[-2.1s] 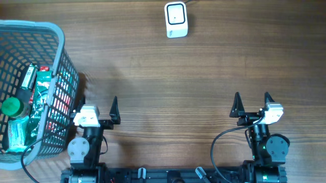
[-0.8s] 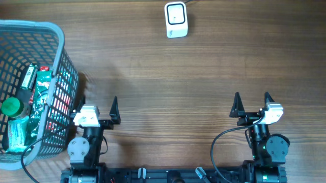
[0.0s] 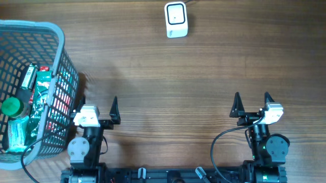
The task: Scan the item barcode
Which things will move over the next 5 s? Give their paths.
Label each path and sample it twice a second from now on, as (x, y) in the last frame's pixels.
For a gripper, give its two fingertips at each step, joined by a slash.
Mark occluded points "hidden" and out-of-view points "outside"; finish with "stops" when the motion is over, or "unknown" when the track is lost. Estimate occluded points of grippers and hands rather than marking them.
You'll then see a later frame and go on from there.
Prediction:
small red and white packet: (61, 101) (61, 101) hidden hidden hidden (61, 101) (61, 101) (61, 102) (61, 103) (50, 95) (35, 76)
robot's left gripper: (87, 96)/(115, 98) (91, 95)/(118, 99) (95, 87)/(124, 96) (90, 62)/(121, 75) (34, 51)/(64, 32) outside/(1, 50) (30, 103)/(35, 76) (54, 112)/(63, 89) (62, 114)/(67, 101) (50, 105)/(57, 91) (23, 83)/(30, 65)

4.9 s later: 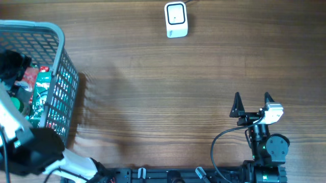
small red and white packet: (28, 79) (86, 65) (156, 85) (161, 91) (160, 95) stops
robot's left gripper: (26, 86)/(33, 69) (84, 60)/(99, 47) (152, 84)/(167, 80) (153, 102)/(168, 100) (150, 100)/(172, 96) (107, 39)/(138, 28) outside/(0, 67) (15, 120)/(13, 93) (14, 121)/(18, 96) (15, 120)/(20, 96) (15, 117)/(19, 101)

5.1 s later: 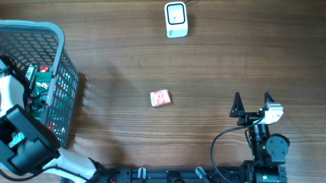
jar with green lid: hidden hidden hidden (54, 67) (129, 64) (187, 83) (188, 82) (190, 80) stops
robot's left gripper: (13, 117)/(17, 103) (10, 105)/(14, 90) outside (47, 76)/(52, 60) (128, 65)/(139, 55) (175, 83)/(191, 80) (177, 87)/(196, 87) (162, 71)/(191, 70) (72, 56)/(103, 40) outside (37, 104)/(21, 81)

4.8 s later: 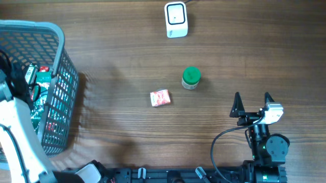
green 3M gloves bag: (46, 105) (45, 101) (45, 97) (45, 96) (45, 95) (49, 90) (71, 70) (103, 75) (137, 86) (158, 87) (165, 89)
robot's left gripper: (21, 102)/(12, 73) (52, 107)/(33, 90) (51, 101)/(51, 101) (39, 92)/(35, 84) (56, 107)/(46, 88) (41, 85)/(41, 85) (39, 68)/(39, 68) (142, 97)/(142, 97) (137, 91)/(139, 91) (157, 91)/(162, 92) (138, 67)/(167, 71)

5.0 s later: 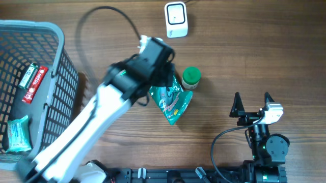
robot's left gripper: (138, 67)/(167, 71) (43, 55)/(79, 38) outside (15, 131)/(18, 109) (26, 137)/(30, 118) (30, 129)/(30, 129) (26, 111)/(31, 92) (27, 138)/(31, 114) (25, 136)/(30, 113) (18, 125)/(20, 115) (18, 131)/(20, 123)

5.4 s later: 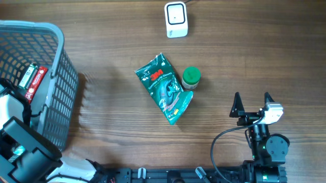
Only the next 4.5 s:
light teal wipes pack: (22, 136) (24, 130) hidden hidden hidden hidden hidden hidden hidden (134, 105)
robot's left gripper: (21, 130)/(21, 129) (26, 123)/(26, 123) (37, 114)/(44, 93) (36, 109)/(41, 99) (33, 115)/(46, 95) (37, 104)/(37, 104) (15, 48)/(15, 48) (138, 65)/(138, 65) (148, 101)/(148, 101) (90, 39)/(124, 25)

